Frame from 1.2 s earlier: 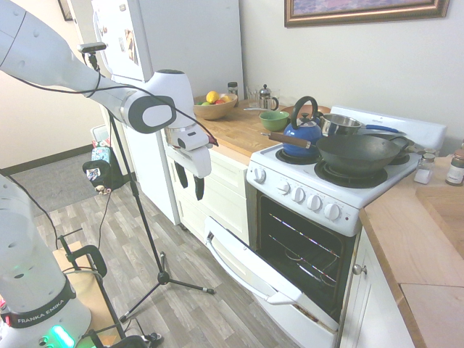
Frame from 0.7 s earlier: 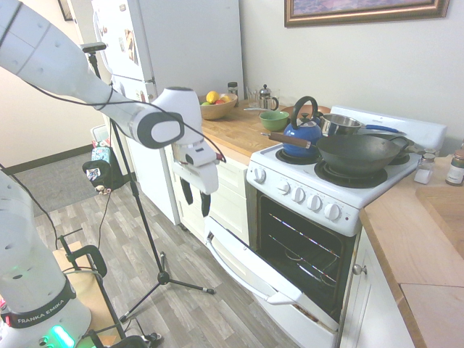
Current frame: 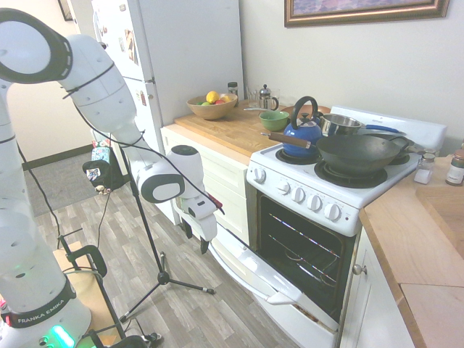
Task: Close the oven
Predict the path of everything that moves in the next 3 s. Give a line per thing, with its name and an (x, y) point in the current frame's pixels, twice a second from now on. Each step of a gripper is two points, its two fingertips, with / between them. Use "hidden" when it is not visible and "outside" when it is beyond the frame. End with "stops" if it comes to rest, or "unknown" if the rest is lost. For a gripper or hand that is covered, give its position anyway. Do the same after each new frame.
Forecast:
white oven door: (269, 277) (269, 277) (269, 277) (269, 277) (270, 276) (270, 276) (283, 268)
robot gripper: (189, 239)/(203, 254) (214, 244)/(228, 259) (224, 250)/(238, 265) (216, 254)/(230, 270) (217, 258)/(231, 273) (228, 261)/(242, 276) (234, 231)/(249, 244)

